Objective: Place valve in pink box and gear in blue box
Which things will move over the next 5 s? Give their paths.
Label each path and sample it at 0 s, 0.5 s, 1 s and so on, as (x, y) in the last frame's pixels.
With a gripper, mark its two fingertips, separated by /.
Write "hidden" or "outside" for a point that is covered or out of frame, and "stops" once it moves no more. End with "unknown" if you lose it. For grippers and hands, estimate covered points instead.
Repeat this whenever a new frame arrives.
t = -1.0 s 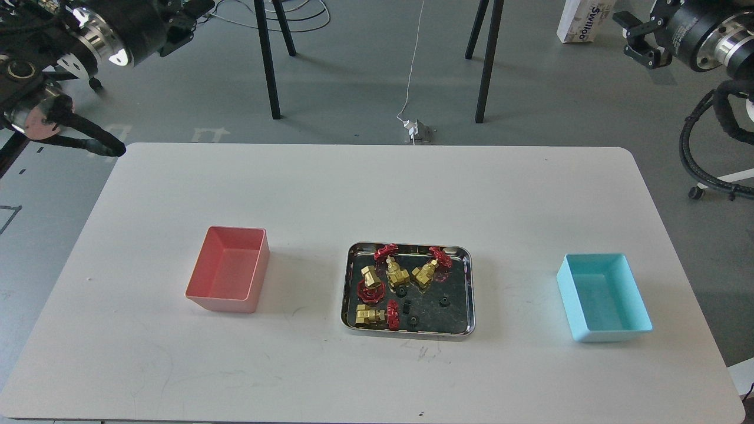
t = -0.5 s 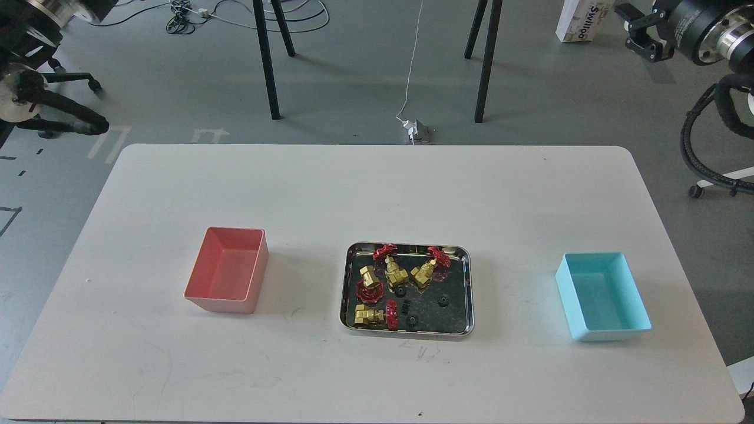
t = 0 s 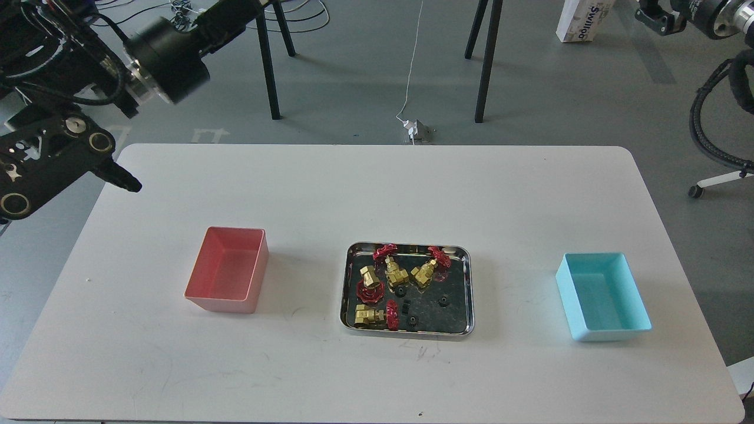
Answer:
brass valve with red handwheel: (370, 284) (370, 284) (370, 284) (370, 284) (370, 282) (371, 278) (322, 210) (234, 235) (231, 252) (238, 263) (239, 267)
robot's left gripper: outside/(251, 9) (387, 190)/(361, 144) (367, 279)/(348, 236) (382, 293)/(364, 258) (376, 285)/(365, 265) (374, 276)/(367, 267) (331, 204)/(322, 197) (228, 235)/(218, 229) (227, 250)/(217, 244) (237, 260)/(208, 245) (165, 81)/(135, 97)
robot's right gripper: outside outside outside outside outside outside outside outside outside outside outside/(538, 2)

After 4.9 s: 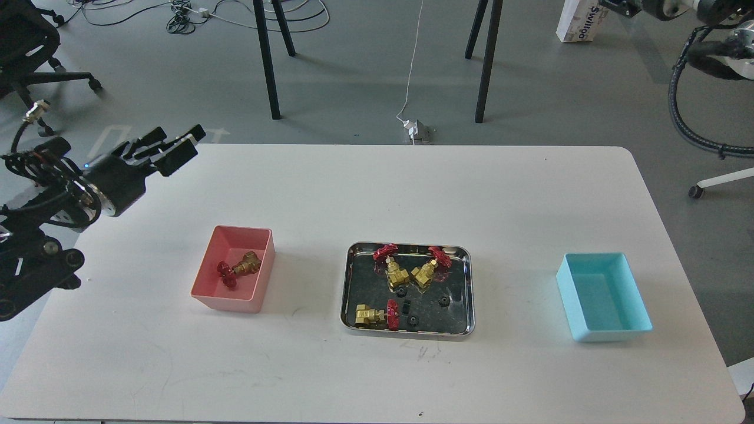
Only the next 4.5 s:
small black gear: (444, 300) (444, 300) (444, 300) hidden hidden hidden (430, 322) (476, 246) (616, 280) (594, 318)
robot's left gripper: (198, 145)/(161, 146) outside outside outside outside outside outside outside outside outside
robot's right gripper: outside (444, 222)/(482, 207) (451, 302)/(479, 269) (420, 319)/(441, 288) (425, 319)/(444, 293) (431, 312)/(445, 295) (434, 303)/(437, 300) (467, 246)/(471, 243) (617, 285)/(628, 283) (585, 273)/(624, 269)

